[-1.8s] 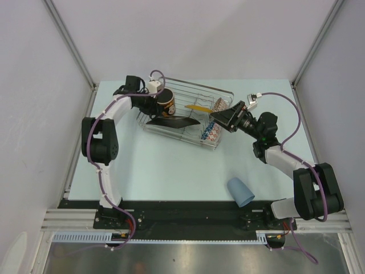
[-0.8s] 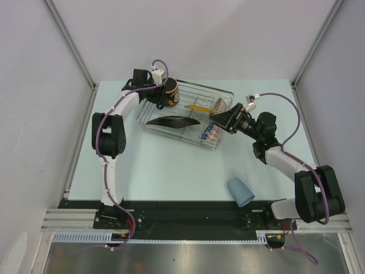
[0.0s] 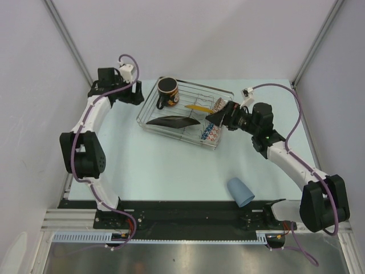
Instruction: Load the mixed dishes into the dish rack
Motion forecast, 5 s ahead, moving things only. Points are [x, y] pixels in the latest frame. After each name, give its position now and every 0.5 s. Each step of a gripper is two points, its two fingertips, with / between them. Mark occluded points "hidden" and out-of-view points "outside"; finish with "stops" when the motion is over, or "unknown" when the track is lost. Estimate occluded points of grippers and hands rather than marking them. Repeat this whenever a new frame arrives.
black and orange mug: [168, 92] [168, 92] [167, 95] [166, 102] stops
wire dish rack: [185, 113] [185, 113] [186, 115] [189, 119] stops
black square plate: [173, 122] [173, 122] [175, 125] [178, 130] [181, 131] [182, 131] [182, 130] [190, 128] [195, 128] [197, 130] [198, 133]
yellow plate: [199, 108] [199, 108] [199, 110] [201, 114] [202, 115] [202, 115] [202, 115] hidden [202, 115] stops
blue and red patterned bowl: [211, 132] [211, 132] [214, 132] [220, 134] [222, 135] [222, 135] [222, 135] hidden [221, 136] stops
robot's left gripper: [131, 95]/[144, 99] [133, 110]/[145, 114] [139, 120]/[150, 126] [145, 131]/[154, 139] [145, 134]/[155, 142] [145, 133]/[154, 141] [144, 132]/[154, 139] [144, 131]/[153, 139] [143, 129]/[153, 136] stops
robot's right gripper: [206, 117]/[217, 119] [195, 123]/[210, 117] [175, 134]/[189, 117] [175, 146]/[184, 126] [175, 149]/[181, 129] [181, 139]/[185, 128] [184, 132]/[187, 125] [200, 126]/[204, 121] [214, 125]/[217, 121] [218, 124]/[222, 119] [214, 126]/[225, 115]

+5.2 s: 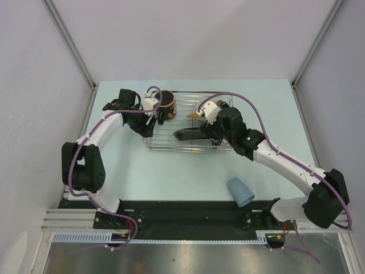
robot's left gripper: [143, 128]/[152, 135] [142, 128]/[152, 135] [142, 128]/[152, 135] [141, 128]/[151, 134] [141, 128]/[151, 135] [141, 128]/[150, 134] [140, 127]/[149, 134] [140, 124]/[149, 131] [139, 120]/[149, 127] stops
robot's right gripper: [212, 128]/[226, 114] [204, 142]/[213, 126] [202, 138]/[209, 124] [206, 126]/[207, 125] [205, 128]/[206, 127] [205, 127]/[205, 126] [209, 136]/[211, 125] [212, 138]/[227, 121] [234, 177]/[255, 180] [231, 197]/[251, 203] [230, 195]/[251, 201]

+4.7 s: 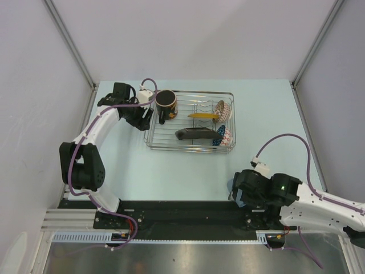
light blue cup: [241, 192] [237, 189] [234, 186] [232, 184] [231, 179] [213, 149] [193, 113] [185, 106] [181, 106] [179, 105] [165, 97]
robot's left gripper: [139, 121]/[149, 128] [139, 121]/[149, 127] [137, 120]/[147, 127] [137, 119]/[147, 126] [137, 119]/[147, 126] [138, 89]/[149, 95] [155, 96]/[154, 91] [172, 103]/[173, 103] [176, 108]/[180, 109] [177, 107]/[181, 108] [158, 96]/[168, 100]
robot's right gripper: [230, 198]/[250, 204] [233, 183]/[252, 191] [227, 172]/[245, 180] [229, 176]/[239, 182] [228, 170]/[228, 170] [214, 141]/[214, 141] [195, 105]/[195, 105] [192, 99]/[192, 99] [185, 97]/[185, 97] [183, 97]/[183, 97] [211, 89]/[206, 98]

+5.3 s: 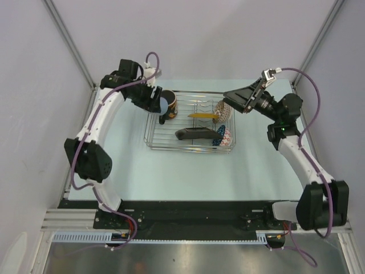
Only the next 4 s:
light blue cup: [159, 105] [158, 119] [159, 129] [160, 135] stops
robot's left gripper: [149, 105]/[160, 111] [149, 123]/[158, 130] [149, 124]/[157, 133] [156, 136]/[163, 145] [153, 135]/[160, 145] [154, 133]/[161, 142] [154, 130]/[164, 143] [150, 117]/[161, 131] [118, 107]/[136, 116]
robot's right gripper: [224, 93]/[223, 99] [226, 105]/[230, 109] [226, 107]/[231, 112] [226, 108]/[231, 113] [225, 110]/[231, 115] [225, 111]/[231, 116] [225, 113]/[232, 118] [226, 115]/[233, 120] [228, 127]/[243, 128]

